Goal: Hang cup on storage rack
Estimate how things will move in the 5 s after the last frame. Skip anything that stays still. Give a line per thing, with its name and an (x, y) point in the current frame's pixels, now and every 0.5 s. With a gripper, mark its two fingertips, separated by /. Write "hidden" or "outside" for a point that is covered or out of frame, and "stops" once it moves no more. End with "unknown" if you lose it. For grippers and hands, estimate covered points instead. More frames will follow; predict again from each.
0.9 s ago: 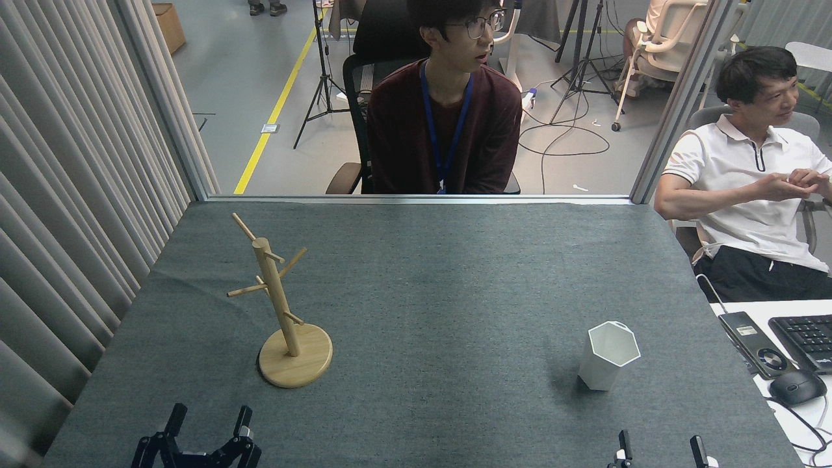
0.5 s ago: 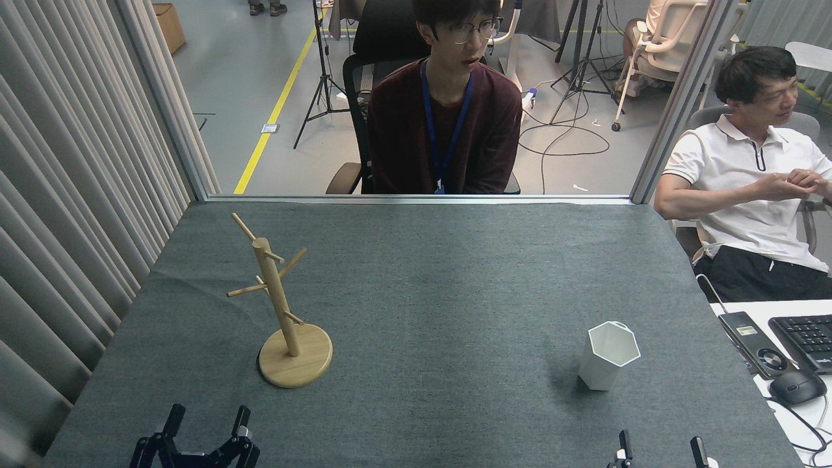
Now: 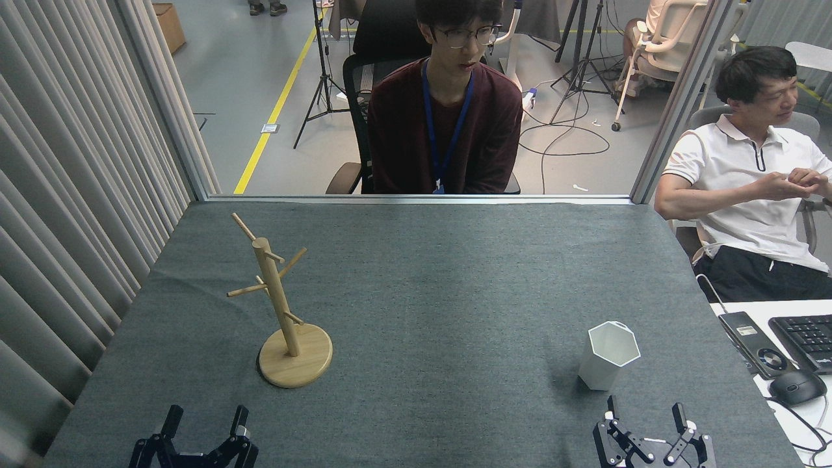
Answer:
white hexagonal cup: (607, 356) (607, 356) (605, 353) (603, 351) (604, 349) (604, 344) (548, 335) (458, 346) (399, 381) (382, 399) (376, 408)
robot's left gripper: (181, 404)/(241, 404) (178, 405)/(238, 404) (170, 405)/(231, 403) (167, 405)/(228, 403) (167, 405)/(228, 403) (167, 404)/(228, 402) (238, 391)/(296, 402) (348, 391)/(401, 421) (366, 391)/(418, 424) stops
robot's right gripper: (671, 401)/(612, 396) (659, 368)/(604, 365) (638, 354)/(585, 353) (626, 344)/(575, 344) (629, 343)/(579, 342) (620, 333)/(584, 332) (587, 316)/(547, 321) (473, 335)/(430, 350) (413, 368)/(369, 390) (397, 385)/(353, 410) (387, 395)/(343, 420)

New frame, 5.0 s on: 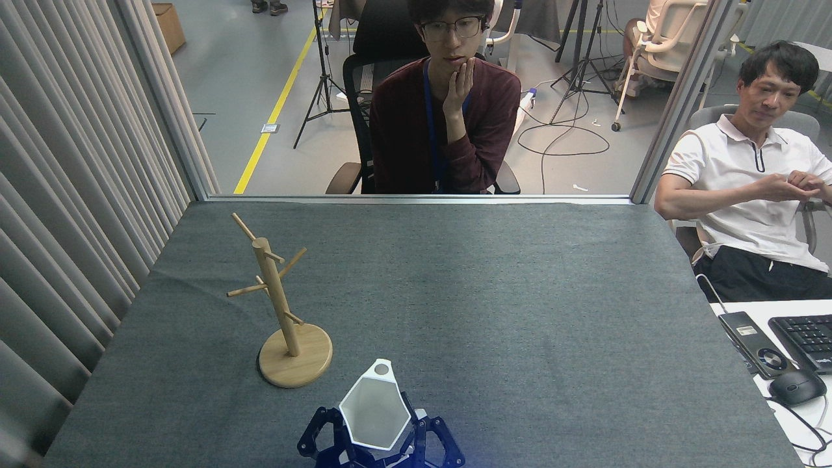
white hexagonal cup: (376, 408) (376, 408) (372, 402) (368, 401) (315, 380) (252, 347) (237, 325) (248, 321) (261, 320) stops
robot's left gripper: (365, 389)/(417, 420) (381, 389)/(406, 404) (377, 386)/(403, 401) (371, 385)/(398, 399) (330, 373)/(358, 382) (214, 333)/(238, 334) (225, 310)/(247, 311) (224, 310)/(246, 312) (237, 309)/(272, 315) (232, 319)/(287, 328) (226, 360)/(284, 369)
robot's right gripper: (387, 395)/(343, 420) (397, 397)/(338, 430) (401, 393)/(337, 430) (430, 378)/(360, 411) (614, 382)/(551, 380) (636, 387)/(573, 385) (637, 386)/(574, 384) (635, 387)/(573, 385) (638, 389)/(575, 386) stops

